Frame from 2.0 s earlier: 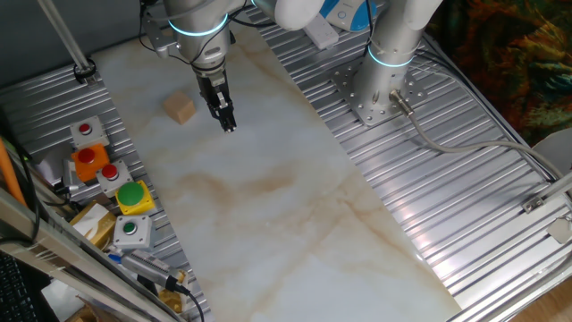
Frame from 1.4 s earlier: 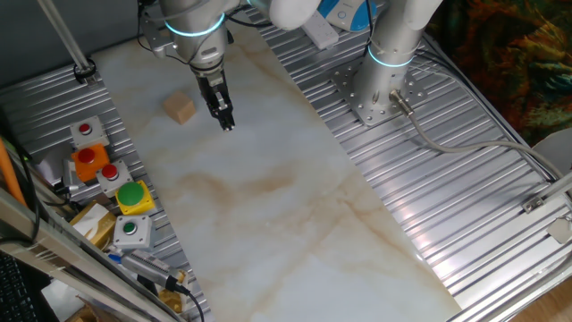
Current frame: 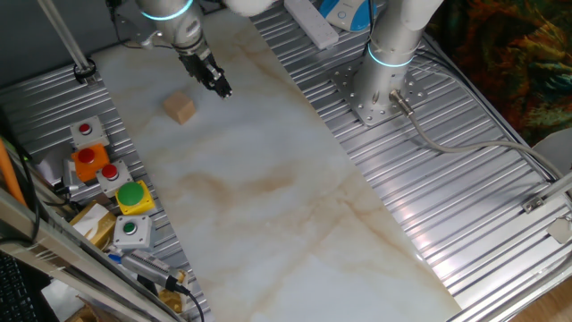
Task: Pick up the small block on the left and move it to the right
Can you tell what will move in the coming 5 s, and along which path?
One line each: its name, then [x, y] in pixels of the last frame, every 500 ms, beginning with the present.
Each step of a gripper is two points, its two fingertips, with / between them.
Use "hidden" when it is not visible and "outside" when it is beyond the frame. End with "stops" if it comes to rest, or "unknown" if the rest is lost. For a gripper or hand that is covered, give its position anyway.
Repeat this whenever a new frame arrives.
gripper: [224, 97]/[202, 81] [214, 90]/[192, 75] [206, 93]/[185, 79] [203, 97]/[183, 83] [194, 99]/[174, 86] [194, 101]/[174, 88] [201, 108]/[182, 94] [196, 103]/[177, 89] [193, 107]/[175, 95] [196, 113]/[177, 101] [194, 113]/[179, 102]

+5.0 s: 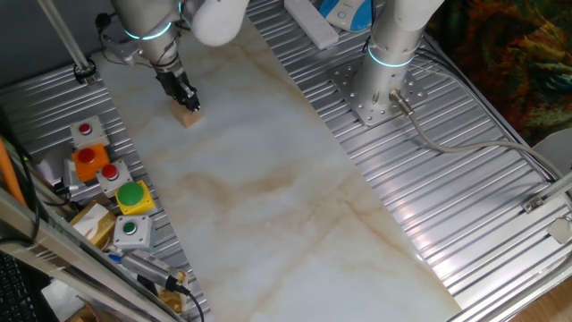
small wooden block: [187, 111] [182, 99] [181, 101] [195, 118] [213, 143] [231, 172] [243, 192] [246, 202] stops
gripper: [194, 113]/[179, 102] [189, 100]/[175, 90] [187, 103]/[175, 92] [199, 120]/[188, 106] [216, 141]/[206, 125] [234, 170]/[225, 152] [248, 192]/[239, 174] [250, 205]/[241, 187] [251, 211]/[243, 193] stops

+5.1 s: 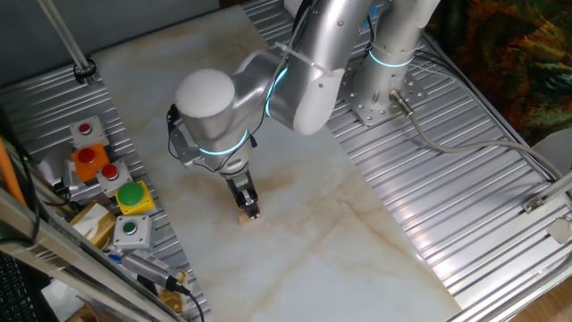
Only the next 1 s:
gripper: [253, 212]/[243, 194] [254, 213]/[239, 184] [246, 187]/[228, 156]

